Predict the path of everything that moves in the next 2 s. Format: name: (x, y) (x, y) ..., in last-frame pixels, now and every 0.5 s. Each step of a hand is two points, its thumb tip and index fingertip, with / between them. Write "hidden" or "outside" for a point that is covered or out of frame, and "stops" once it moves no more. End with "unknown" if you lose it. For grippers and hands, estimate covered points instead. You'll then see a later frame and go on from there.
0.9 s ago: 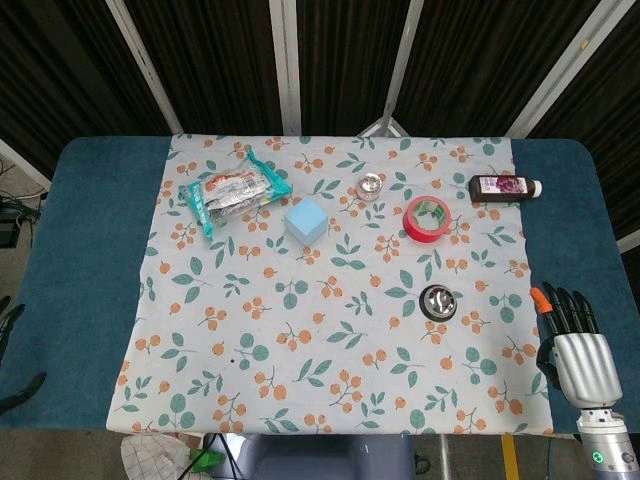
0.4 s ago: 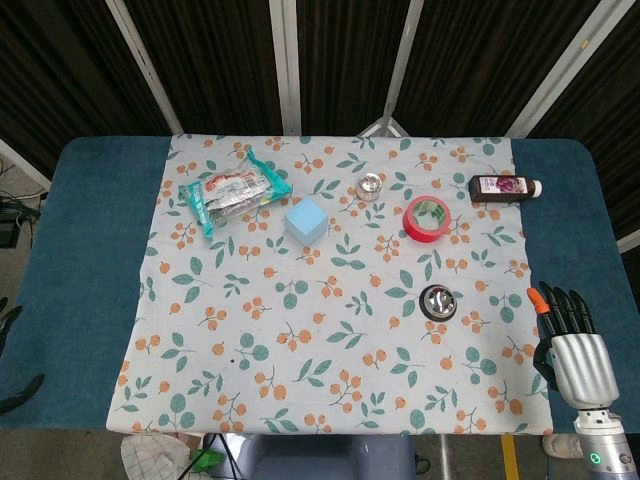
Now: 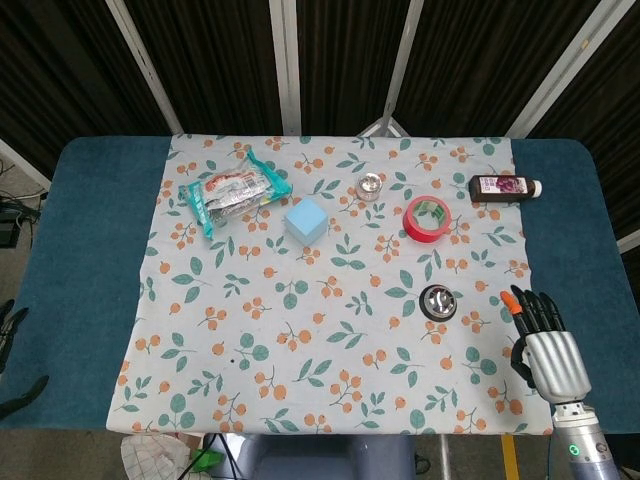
right robot hand: (522, 341)/(503, 293) (462, 320)/(442, 279) (441, 309)/(425, 271) (431, 305)/(416, 269) (434, 291)/(417, 251)

